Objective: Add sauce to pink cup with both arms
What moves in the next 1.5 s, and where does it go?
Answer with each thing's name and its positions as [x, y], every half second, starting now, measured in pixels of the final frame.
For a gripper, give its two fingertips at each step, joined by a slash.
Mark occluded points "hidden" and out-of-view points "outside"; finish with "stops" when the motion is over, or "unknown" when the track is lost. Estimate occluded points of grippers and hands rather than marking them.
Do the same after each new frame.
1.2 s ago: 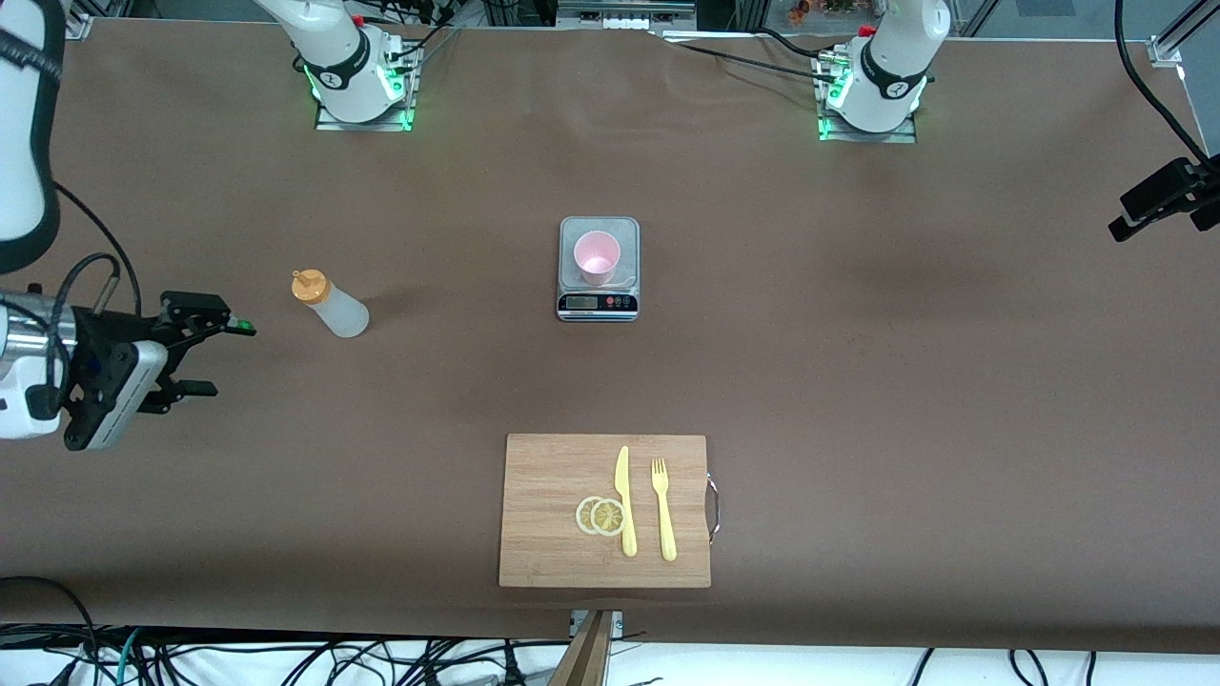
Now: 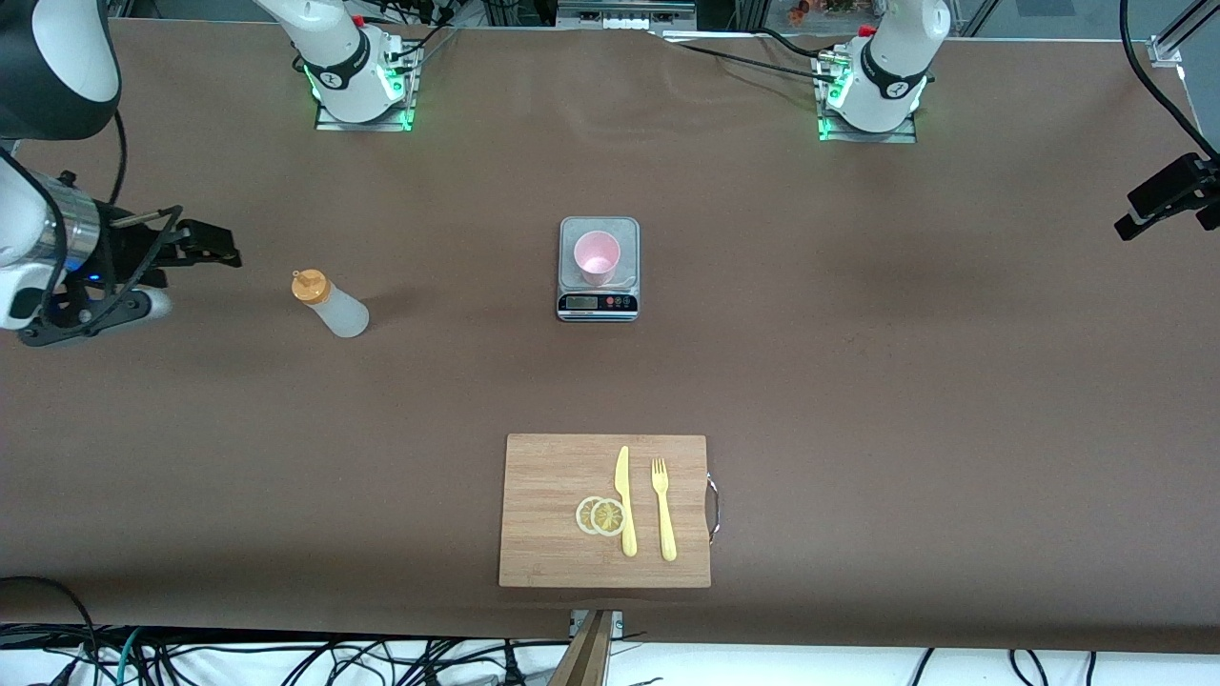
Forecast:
robot's right gripper: [166, 279]/[235, 260] [56, 253]/[136, 245] [72, 239]/[151, 236] [81, 231]/[160, 228]

